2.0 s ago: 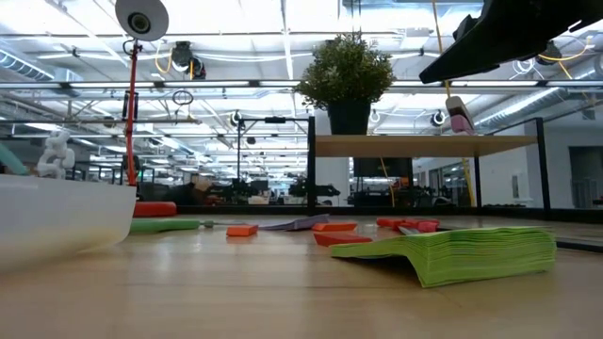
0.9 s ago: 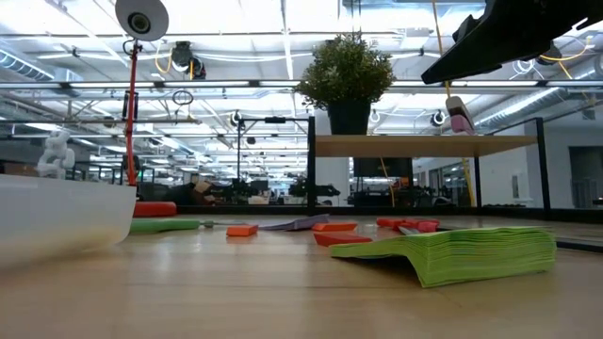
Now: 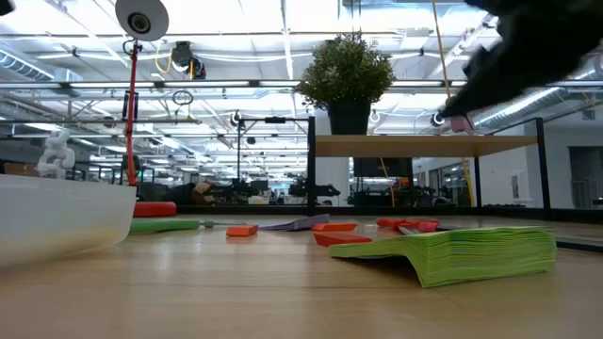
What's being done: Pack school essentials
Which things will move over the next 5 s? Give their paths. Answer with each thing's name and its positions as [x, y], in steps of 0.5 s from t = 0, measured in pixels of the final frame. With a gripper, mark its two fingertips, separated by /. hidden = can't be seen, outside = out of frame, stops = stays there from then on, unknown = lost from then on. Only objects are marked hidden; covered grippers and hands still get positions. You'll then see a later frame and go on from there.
black pencil with pink eraser cap: [516, 238] [516, 238] [516, 238] [514, 238] [505, 236] [507, 214] hidden hidden [426, 227] [413, 232] [392, 241]
robot's left gripper: outside outside [96, 27]/[86, 14] [117, 40]/[111, 30] [116, 39]/[110, 29] [126, 32]/[121, 21] [156, 32]/[144, 6] outside outside outside outside
robot's right gripper: [453, 110]/[444, 117] [560, 167]/[532, 173] [566, 221]/[539, 217] [568, 246]/[551, 241] [593, 265]/[593, 265] [571, 214]/[570, 214] [484, 114]/[483, 114] outside outside [448, 138]/[441, 141] [453, 210]/[428, 205]

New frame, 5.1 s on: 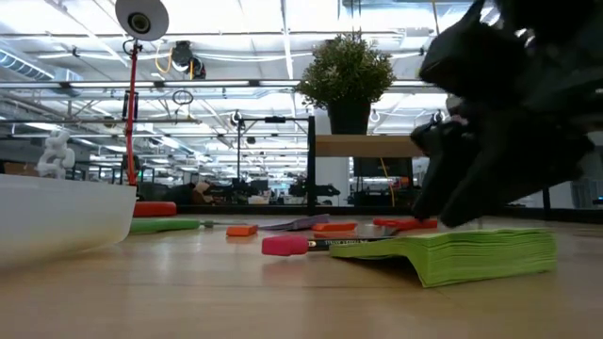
black pencil with pink eraser cap: [388, 243] [388, 243] [388, 239] [373, 222] [375, 243] [375, 243] [371, 242] [366, 229] [359, 146] [410, 34] hidden
robot's left gripper: outside outside outside outside outside outside outside outside outside [265, 8]/outside outside
robot's right gripper: [444, 223]/[418, 218] [447, 259]/[435, 254] [434, 234]/[431, 234] [405, 78]/[405, 78] [454, 179]/[440, 179] [457, 228]/[435, 225] [452, 263]/[445, 261] [446, 252]/[442, 251] [452, 174]/[448, 174] [480, 51]/[475, 54] outside

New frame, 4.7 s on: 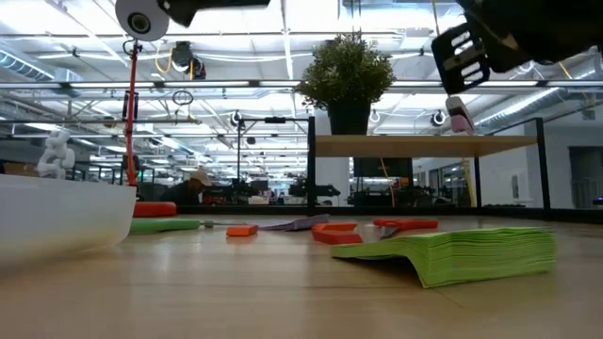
black pencil with pink eraser cap: [450, 3] hidden hidden hidden [337, 11] hidden hidden hidden hidden hidden hidden
robot's left gripper: outside outside outside outside outside outside outside outside outside [58, 92]/[14, 47] [171, 96]/[164, 88]
robot's right gripper: [477, 9]/[471, 13] outside outside outside/[408, 12] [438, 15]/[409, 48] [448, 61]/[419, 83] [463, 56]/[428, 80] [463, 56]/[428, 80] [463, 56]/[429, 80] [463, 60]/[429, 83] [423, 111]/[408, 118]

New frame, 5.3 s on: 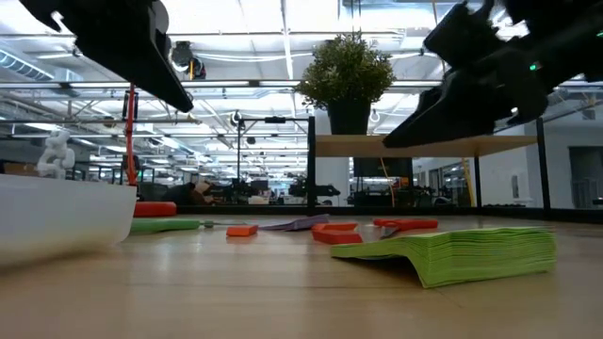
green-handled scissors: [171, 225] [171, 225] [171, 225] [171, 225] [171, 225] [171, 225] [172, 225] [172, 221] [168, 192] [158, 127] [133, 38]
robot's left gripper: [193, 111]/[189, 109] [210, 127]/[211, 125] [215, 143]/[219, 141] [177, 165]/[182, 161] [142, 199]/[157, 196] [135, 214]/[147, 214] [127, 233]/[136, 239] [131, 233]/[134, 236] [135, 193]/[139, 193] [125, 146]/[130, 141] [93, 37]/[99, 22]
robot's right gripper: [392, 141]/[385, 141] [378, 153]/[369, 153] [383, 161]/[374, 160] [396, 176]/[387, 176] [405, 173]/[392, 175] [406, 174]/[394, 176] [411, 175]/[397, 177] [420, 172]/[403, 176] [420, 172]/[403, 176] [414, 163]/[395, 165] [414, 164]/[395, 165]

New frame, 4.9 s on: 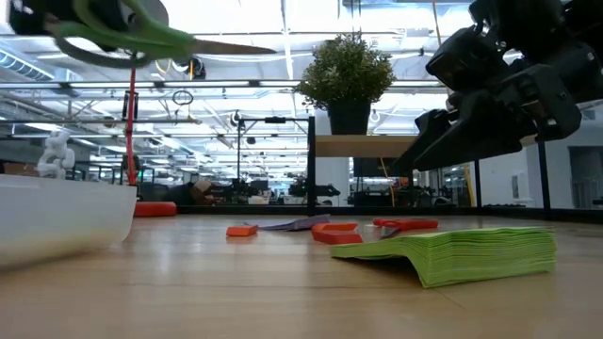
green-handled scissors: [149, 38] [70, 43] [21, 66] hidden hidden hidden hidden hidden hidden hidden hidden
robot's left gripper: [114, 46]/[119, 32] outside outside outside outside outside outside [65, 82]/[81, 69] [107, 72]/[119, 62] [113, 68]/[123, 59] [115, 68]/[126, 58]
robot's right gripper: [414, 163]/[395, 165] [418, 165]/[397, 166] [448, 183]/[420, 181] [493, 189]/[449, 187] [537, 195]/[480, 196] [578, 199]/[508, 201] [545, 197]/[488, 195] [418, 164]/[394, 154] [397, 176]/[376, 167] [415, 205]/[389, 196] [432, 237]/[408, 233]

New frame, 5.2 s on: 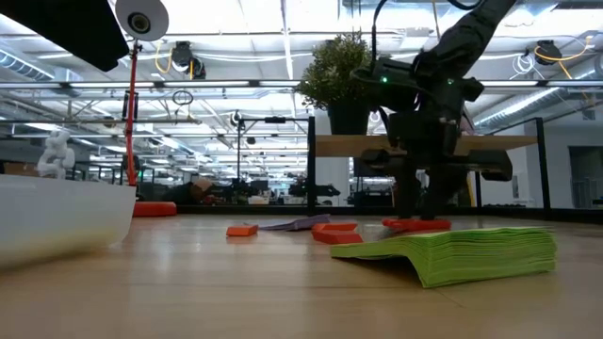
red-handled scissors: [409, 227] [427, 210] [416, 168] [362, 105] [235, 73] [67, 76] [19, 103] [16, 91] [23, 129] [26, 175] hidden
robot's left gripper: [115, 68]/[125, 58] [114, 68]/[124, 58] [104, 65]/[115, 54] [96, 60]/[107, 46] [111, 7]/outside outside outside stops
robot's right gripper: [440, 240]/[425, 238] [446, 227]/[433, 225] [446, 185]/[432, 184] [402, 132]/[390, 129] [295, 128]/[284, 124] [110, 130]/[106, 120] [51, 104]/[50, 92] [47, 101]/[46, 87] [66, 133]/[66, 120] [68, 140]/[70, 117] [138, 31]/[129, 24]

